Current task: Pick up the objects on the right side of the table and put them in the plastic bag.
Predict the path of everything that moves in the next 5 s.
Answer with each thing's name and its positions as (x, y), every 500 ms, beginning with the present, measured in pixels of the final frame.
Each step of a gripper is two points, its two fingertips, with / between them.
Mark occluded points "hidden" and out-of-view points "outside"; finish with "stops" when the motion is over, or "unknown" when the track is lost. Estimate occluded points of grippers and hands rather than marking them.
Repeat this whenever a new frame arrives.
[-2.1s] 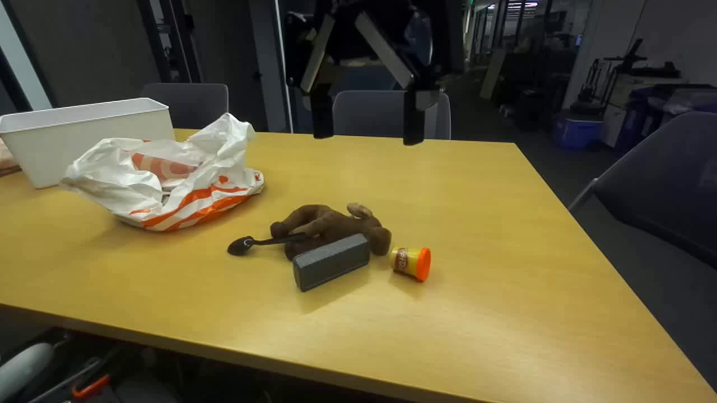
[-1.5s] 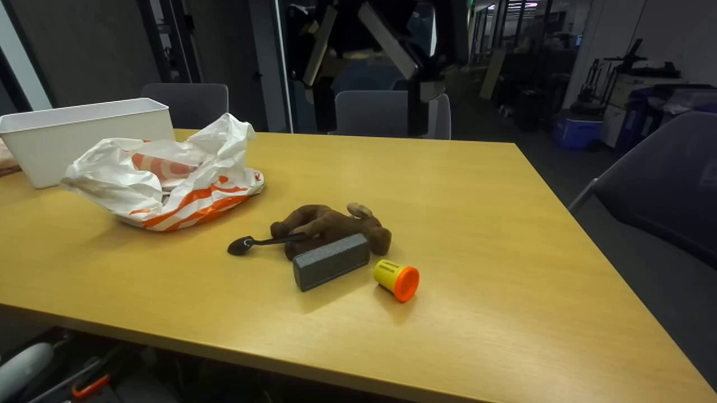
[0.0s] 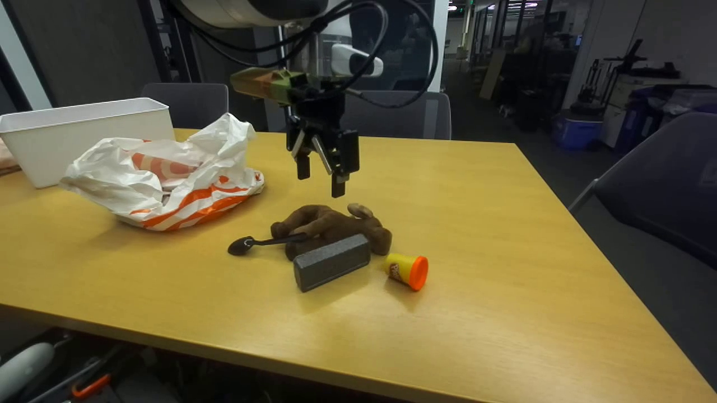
black plastic spoon: (267, 242) (267, 242) (267, 242) (262, 243) (256, 246) (250, 254) (244, 261) (232, 253) (210, 212) (222, 195) (223, 188)
gripper: (339, 196)/(306, 181) (325, 203)/(295, 188) (312, 228)/(293, 203) (292, 262)/(282, 233) (289, 260)/(279, 232) (283, 263)/(276, 242) (275, 266)/(273, 261) (263, 268)/(262, 266) (248, 212)/(246, 212) (251, 193)/(248, 193) (240, 186)/(236, 186)

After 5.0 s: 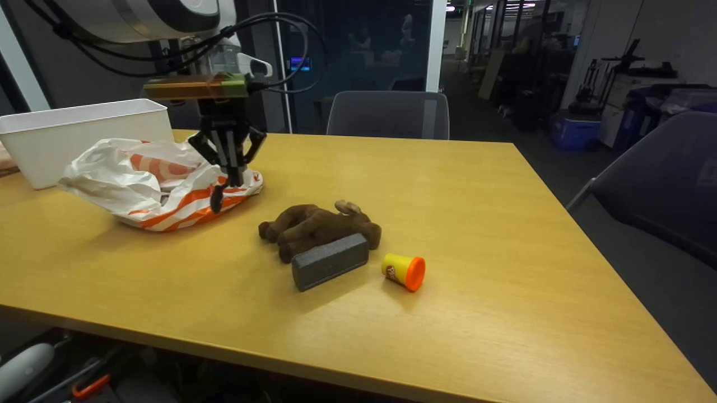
black plastic spoon: (223, 188) (163, 181) (185, 170) (196, 172) (192, 177) (188, 183) stops
gripper: (240, 186)/(236, 186) (165, 177)/(161, 178) (193, 165)/(190, 167) (192, 160)/(189, 162) (186, 162)/(180, 166) (205, 144)/(178, 160) (207, 70)/(168, 91) (218, 68)/(179, 91) (269, 67)/(231, 91) (326, 96)/(286, 113) (358, 136)/(317, 143)

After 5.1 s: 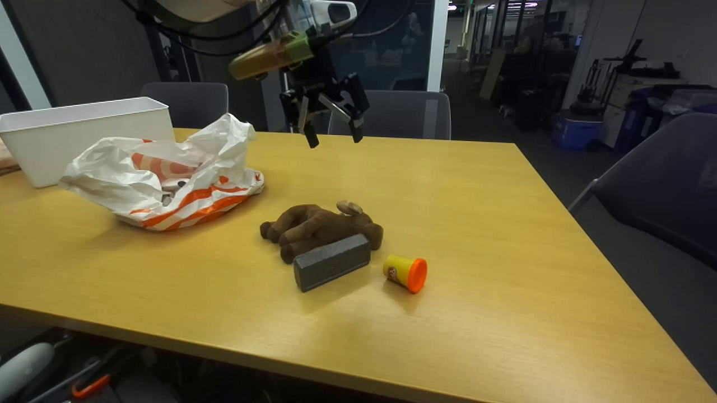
brown plush animal: (322, 228) (322, 228) (322, 228) (322, 229) (322, 229) (325, 228) (328, 223) (285, 177) (227, 143) (206, 132) (194, 139)
gripper: (358, 141)/(317, 147) (348, 145)/(308, 152) (358, 183)/(318, 181) (366, 228)/(325, 219) (364, 237)/(324, 227) (350, 236)/(334, 231) (344, 227)/(343, 226) (303, 175)/(301, 174) (239, 133)/(237, 134) (220, 122)/(218, 123) (206, 128)/(204, 129)

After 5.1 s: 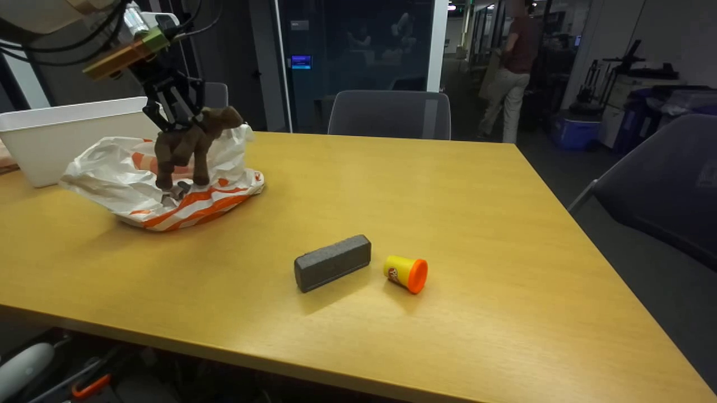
brown plush animal: (193, 140) (187, 168) (186, 182) stops
gray rectangular block: (332, 262) (332, 262) (332, 262) (332, 262) (332, 262) (332, 262) (332, 262) (332, 262) (333, 263) (334, 266) (316, 253)
gripper: (206, 133)/(204, 133) (196, 160)/(194, 161) (198, 170)/(184, 175) (208, 136)/(174, 148) (233, 50)/(200, 70) (322, 28)/(284, 47) (382, 152)/(339, 146) (382, 232)/(339, 216) (372, 268)/(331, 245) (362, 273)/(341, 260) (344, 249)/(331, 242)

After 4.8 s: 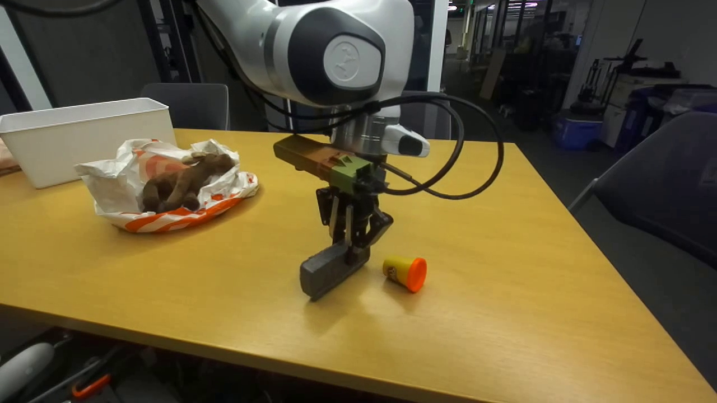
gray rectangular block: (334, 266) (289, 232) (244, 198) (206, 175) (184, 177) (162, 179) (157, 182) (159, 183) (168, 181) stops
gripper: (352, 265)/(339, 257) (309, 212)/(297, 209) (238, 184)/(225, 186) (224, 165)/(211, 169) (203, 153)/(189, 155) (174, 173)/(159, 173) (152, 191)/(129, 191) (182, 179)/(137, 183) (178, 118)/(133, 120) (238, 57)/(196, 62) (330, 59)/(289, 60)

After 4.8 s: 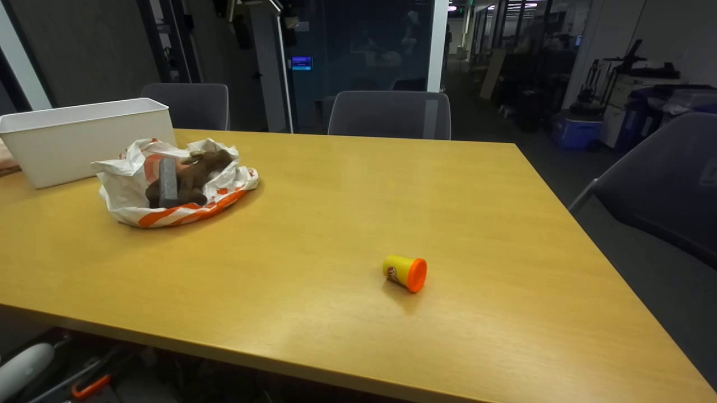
yellow Play-Doh tub with orange lid: (406, 273) (406, 273) (406, 273) (406, 273) (406, 273) (406, 273) (406, 273) (410, 271) (414, 267) (413, 261) (412, 256)
gripper: (292, 46)/(251, 50) (382, 104)/(342, 96) (423, 191)/(384, 170) (435, 240)/(395, 215) (438, 265)/(393, 240) (428, 273)/(383, 248) (432, 279)/(384, 254) (438, 283)/(390, 259) (429, 283)/(401, 269) (425, 280)/(409, 272) (438, 276)/(396, 255)

